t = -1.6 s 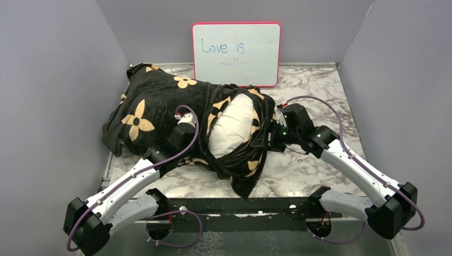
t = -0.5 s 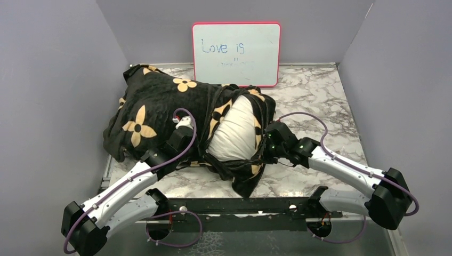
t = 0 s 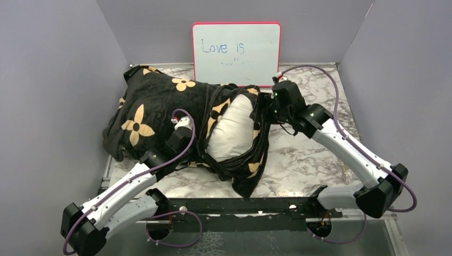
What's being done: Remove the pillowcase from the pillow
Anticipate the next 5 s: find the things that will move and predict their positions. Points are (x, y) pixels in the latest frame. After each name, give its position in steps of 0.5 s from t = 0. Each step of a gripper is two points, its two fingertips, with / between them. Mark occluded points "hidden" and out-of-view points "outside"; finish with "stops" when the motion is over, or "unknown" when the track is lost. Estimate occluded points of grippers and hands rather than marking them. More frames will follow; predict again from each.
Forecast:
robot's left gripper: (203, 151)/(203, 151) (198, 137)/(211, 136) (221, 95)/(238, 99) (227, 100)/(227, 100) (214, 97)/(214, 97) (218, 99)/(228, 103) (231, 111)/(247, 119) (229, 133)/(244, 142) (231, 139)/(243, 146) (238, 144)/(238, 144) (237, 143)/(237, 143)
robot's right gripper: (251, 115)/(266, 117) (251, 104)/(265, 105) (249, 98)/(264, 99) (254, 101)/(259, 102) (273, 109)/(273, 109) (274, 106)/(282, 110) (256, 144)/(266, 148) (249, 150)/(254, 153) (261, 158)/(261, 158) (252, 145)/(260, 149) (255, 149)/(255, 149)

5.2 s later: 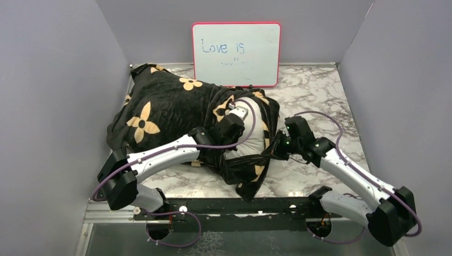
robot's left gripper: (235, 140)/(235, 140) (242, 142)/(255, 151) (243, 149)/(252, 156) (246, 147)/(246, 147) (246, 135)/(246, 135) (245, 143)/(258, 151) (248, 142)/(248, 142) (249, 130)/(249, 130) (250, 125)/(250, 125) (251, 127)/(251, 127) (251, 117)/(251, 117)
robot's right gripper: (263, 154)/(263, 154) (260, 157)/(260, 157) (261, 156)/(261, 156) (261, 158)/(261, 158) (259, 153)/(259, 153) (262, 156)/(262, 156) (263, 157)/(263, 157) (260, 157)/(260, 157) (252, 142)/(260, 149) (256, 156)/(256, 156) (260, 162)/(260, 162)

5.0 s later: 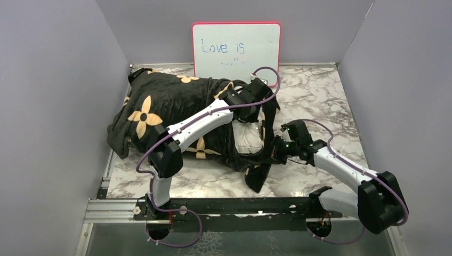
black floral pillowcase: (189, 122) (187, 123) (184, 125) (181, 125) (178, 129) (177, 129) stops
white pillow: (194, 117) (191, 119) (187, 122) (185, 123) (183, 127) stops
robot's left gripper: (251, 117)/(251, 117) (248, 123)/(248, 123) (241, 130)/(241, 130) (237, 137)/(237, 137) (226, 148)/(226, 148) (227, 150)/(227, 150) (224, 151)/(224, 151) (214, 156)/(214, 156) (218, 156)/(218, 156) (220, 156)/(220, 156) (214, 152)/(214, 152)
robot's right gripper: (260, 162)/(260, 162) (259, 155)/(259, 155) (253, 146)/(263, 149) (259, 134)/(259, 134) (267, 134)/(269, 135) (260, 129)/(269, 134) (265, 124)/(265, 124) (267, 132)/(268, 132) (267, 123)/(274, 125) (250, 131)/(251, 131) (260, 130)/(260, 130)

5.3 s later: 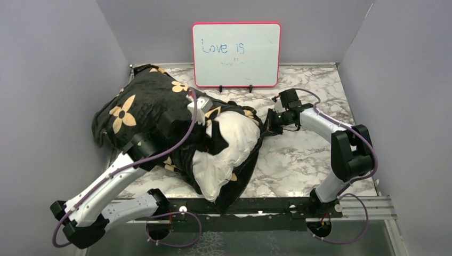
robot's left gripper: (213, 138)/(228, 144) (244, 127)/(258, 141) (242, 141)/(242, 141) (245, 138)/(245, 138) (242, 136)/(242, 136) (245, 137)/(245, 137) (250, 135)/(250, 135) (254, 131)/(254, 131) (251, 120)/(251, 120) (256, 107)/(256, 107) (246, 105)/(262, 107)
robot's right gripper: (259, 135)/(259, 135) (259, 136)/(259, 136) (261, 137)/(261, 137) (264, 134)/(264, 134) (260, 126)/(261, 126) (256, 130)/(263, 132) (248, 122)/(248, 122) (241, 111)/(243, 112) (274, 117)/(285, 121) (259, 134)/(265, 136) (252, 134)/(252, 134)

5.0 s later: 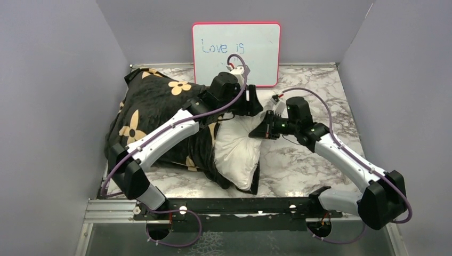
black floral pillowcase: (174, 126) (176, 130) (177, 131) (178, 137) (177, 139) (177, 141) (178, 144) (177, 144) (199, 135) (207, 133) (205, 134)
white pillow: (191, 129) (195, 132) (199, 133) (200, 137) (201, 138) (204, 139) (208, 139) (208, 137) (221, 130) (227, 128) (225, 130)
robot's left gripper: (250, 106)/(262, 108) (225, 77)/(246, 83) (245, 99)/(253, 103) (232, 90)/(232, 90) (226, 86)/(239, 89) (239, 101)/(239, 101) (214, 87)/(214, 87) (203, 85)/(204, 86) (207, 69)/(225, 73) (239, 133)/(256, 142) (249, 161)/(267, 167)
robot's right gripper: (250, 134)/(250, 134) (259, 144)/(259, 144) (261, 144)/(261, 144) (269, 134)/(269, 134) (266, 138)/(266, 138) (270, 139)/(270, 139) (276, 132)/(276, 132) (276, 126)/(276, 126) (291, 114)/(292, 114) (289, 115)/(308, 123) (280, 135)/(284, 138)

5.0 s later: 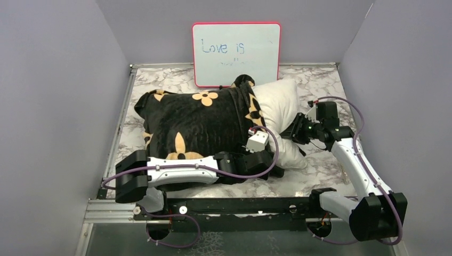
black floral pillowcase: (205, 134) (200, 131) (195, 127) (192, 127) (191, 127) (189, 126) (187, 124) (183, 124) (191, 128) stops
white pillow: (225, 130) (222, 128) (217, 124) (217, 126) (217, 127) (217, 124) (216, 120) (217, 119) (219, 123) stops
robot's left gripper: (249, 161)/(267, 167) (258, 154)/(259, 155) (226, 154)/(226, 154) (231, 156)/(231, 156) (224, 155)/(239, 157) (237, 168)/(252, 171) (252, 153)/(259, 153) (211, 161)/(212, 161) (212, 155)/(229, 156) (216, 156)/(223, 157) (200, 152)/(200, 152)
robot's right gripper: (280, 135)/(284, 138) (282, 133)/(284, 135) (282, 125)/(283, 126) (282, 132)/(298, 140) (271, 159)/(276, 165) (273, 132)/(273, 132) (275, 129)/(275, 129) (282, 127)/(282, 127) (288, 138)/(288, 138) (290, 136)/(290, 137) (290, 130)/(291, 130)

